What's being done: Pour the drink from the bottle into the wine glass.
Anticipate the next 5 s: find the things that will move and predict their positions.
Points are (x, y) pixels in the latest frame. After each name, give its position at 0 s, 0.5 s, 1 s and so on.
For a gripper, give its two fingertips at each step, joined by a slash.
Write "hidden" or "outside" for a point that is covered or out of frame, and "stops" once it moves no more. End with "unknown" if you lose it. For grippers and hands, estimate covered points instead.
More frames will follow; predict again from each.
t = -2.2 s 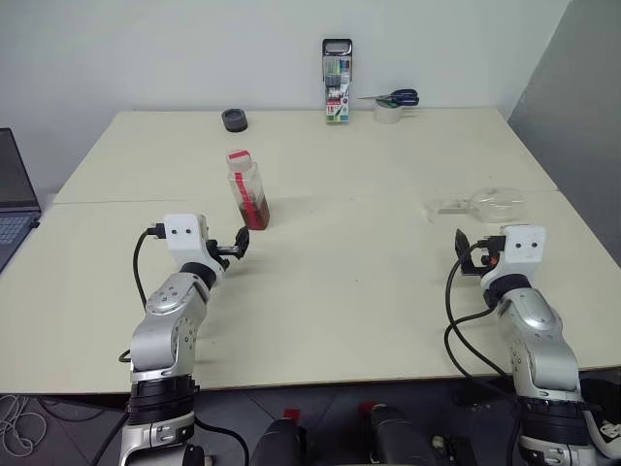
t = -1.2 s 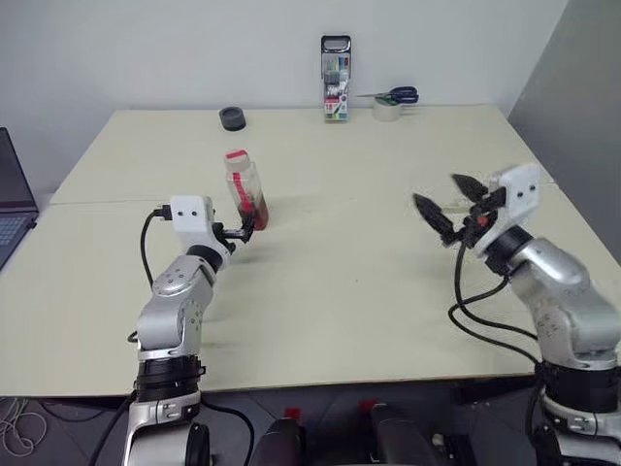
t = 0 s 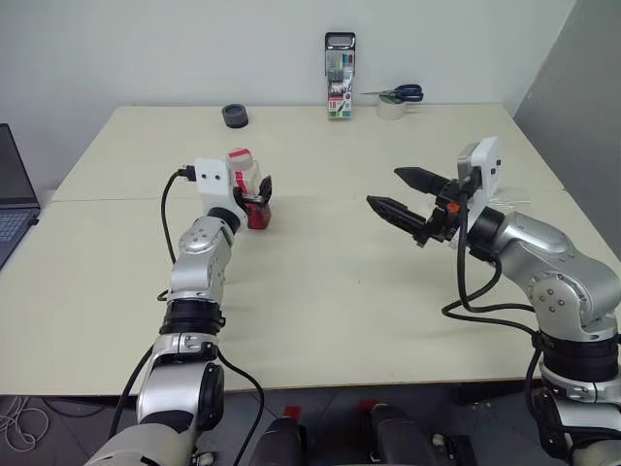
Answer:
clear bottle with amber drink: (249, 193) (249, 193) (251, 193) (292, 199) (353, 209) (369, 212) stops
white bottle cap with red stripe: (239, 159) (239, 159) (241, 159) (289, 165) (358, 174) (375, 174) (376, 172) stops
left gripper: (224, 177)/(270, 176) (229, 174)/(274, 173) (233, 172)/(267, 171) (283, 175)/(308, 183) (359, 182)/(377, 203) (381, 184)/(394, 208) (381, 182)/(394, 205) stops
right gripper: (366, 197)/(394, 170) (368, 190)/(398, 165) (369, 191)/(399, 165) (372, 185)/(403, 159) (369, 177)/(401, 148) (350, 177)/(385, 150) (340, 178)/(377, 154) (346, 172)/(372, 152) (354, 173)/(366, 153) (346, 174)/(368, 152) (338, 176)/(371, 150)

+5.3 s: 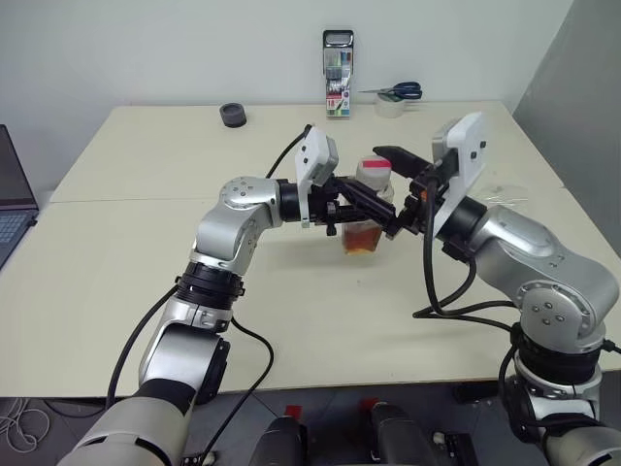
white bottle cap with red stripe: (375, 168) (375, 161) (376, 151) (372, 156) (373, 157) (373, 156) (375, 157) (378, 159) stops
left gripper: (384, 180)/(393, 208) (386, 174)/(396, 203) (389, 167)/(399, 196) (385, 171)/(394, 199) (385, 171)/(394, 199) (385, 171)/(394, 198) (386, 172)/(395, 200) (390, 174)/(398, 202) stops
right gripper: (333, 177)/(373, 149) (345, 171)/(367, 145) (354, 163)/(361, 136) (376, 169)/(408, 136) (343, 156)/(385, 129) (347, 155)/(378, 135) (352, 158)/(371, 141) (377, 189)/(393, 159) (363, 183)/(393, 149) (360, 170)/(397, 139) (365, 168)/(400, 137)

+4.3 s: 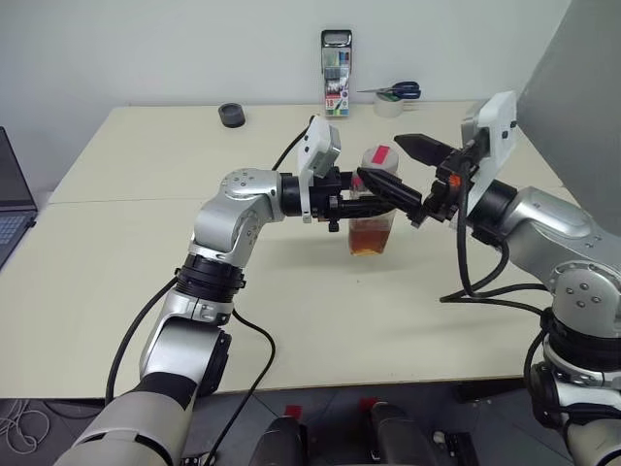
white bottle cap with red stripe: (380, 160) (380, 162) (380, 161) (379, 162) (377, 164) (380, 164) (380, 163) (379, 162) (393, 147) (455, 155) (478, 230)
right gripper: (356, 169)/(393, 138) (367, 173)/(403, 141) (361, 162)/(397, 132) (365, 158)/(400, 128) (380, 162)/(416, 132) (374, 166)/(407, 138) (363, 165)/(390, 140) (361, 160)/(380, 142) (375, 146)/(392, 128) (437, 150)/(457, 136) (463, 220)/(484, 213)

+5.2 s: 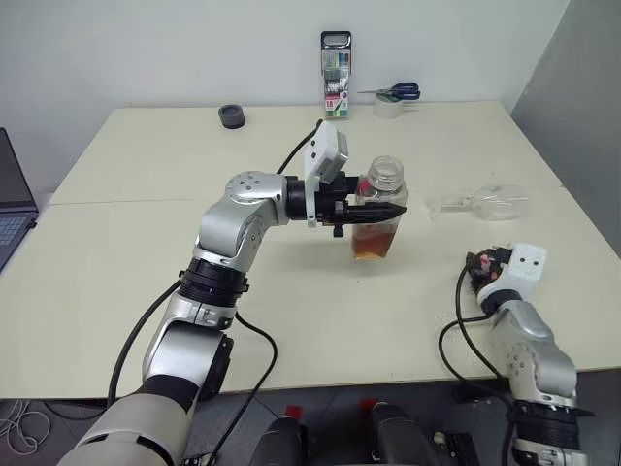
clear bottle with amber drink: (378, 209) (376, 205) (352, 191) (266, 181) (228, 186) (221, 196) (219, 196) (222, 196) (223, 196) (216, 198) (211, 200)
left gripper: (397, 180)/(407, 209) (394, 176)/(405, 204) (362, 164)/(377, 185) (254, 158)/(279, 162) (209, 164)/(237, 162) (198, 179)/(234, 177) (189, 198)/(234, 196) (207, 223)/(250, 227) (261, 223)/(295, 243) (307, 206)/(330, 241) (312, 209)/(336, 245)
right gripper: (469, 254)/(490, 249) (459, 242)/(502, 234) (444, 202)/(485, 181) (384, 194)/(414, 161) (354, 185)/(380, 147) (351, 183)/(377, 145) (352, 184)/(378, 146) (369, 202)/(396, 168) (413, 219)/(439, 205) (454, 200)/(468, 217) (458, 186)/(460, 212)

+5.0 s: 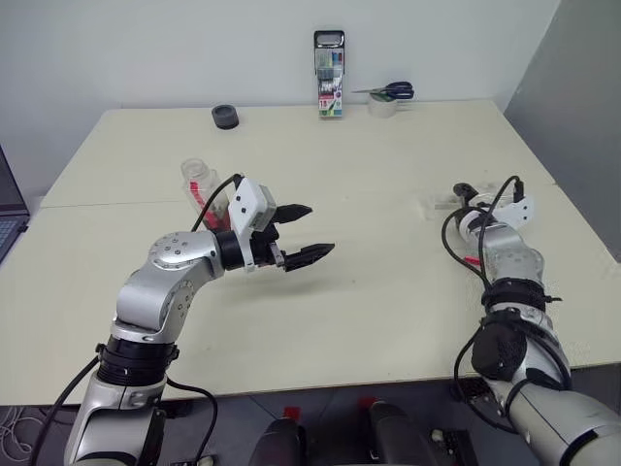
clear bottle with amber drink: (211, 200) (209, 200) (212, 199) (207, 200) (211, 200) (198, 202) (202, 201) (206, 201) stops
clear wine glass: (475, 201) (474, 200) (473, 190) (434, 155) (435, 191) (357, 139) (330, 160) (310, 181) (312, 190) (318, 195) (317, 196)
left gripper: (312, 209)/(336, 245) (313, 206)/(336, 242) (313, 207)/(336, 244) (315, 210)/(337, 247) (313, 220)/(336, 255) (268, 226)/(300, 254) (220, 250)/(262, 271) (185, 264)/(234, 281) (198, 258)/(244, 277) (207, 253)/(250, 273) (197, 242)/(241, 256)
right gripper: (458, 186)/(460, 212) (449, 178)/(454, 210) (451, 192)/(453, 202) (424, 172)/(433, 173) (422, 210)/(431, 210) (343, 167)/(354, 164) (320, 187)/(330, 183) (303, 205)/(312, 201) (306, 213)/(316, 209) (300, 224)/(330, 211) (348, 237)/(373, 216)

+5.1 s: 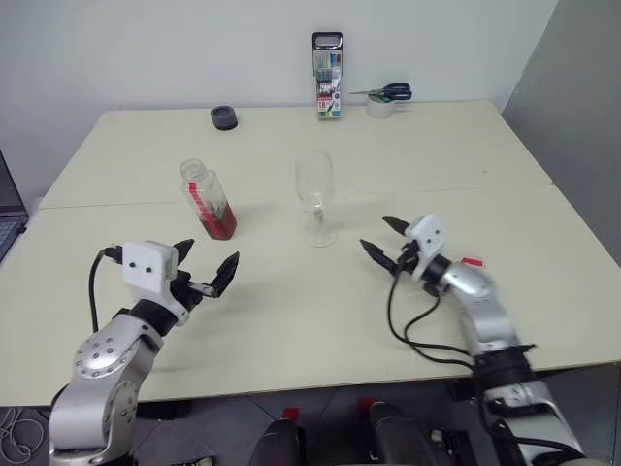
clear bottle with amber drink: (209, 200) (215, 198) (215, 198) (215, 198) (215, 198) (225, 165) (254, 122) (274, 135) (272, 137) (273, 134) (277, 129)
left gripper: (194, 239)/(239, 251) (177, 226)/(224, 231) (181, 214)/(227, 221) (191, 199)/(233, 209) (199, 192)/(234, 199) (216, 159)/(244, 165) (254, 114)/(278, 126) (278, 119)/(295, 140) (275, 117)/(285, 142) (275, 114)/(281, 140) (278, 110)/(280, 137)
right gripper: (360, 240)/(383, 217) (377, 267)/(390, 231) (367, 256)/(384, 221) (367, 247)/(386, 215) (371, 237)/(393, 207) (374, 221)/(401, 193) (377, 205)/(409, 177) (375, 214)/(408, 185) (371, 220)/(403, 189) stops

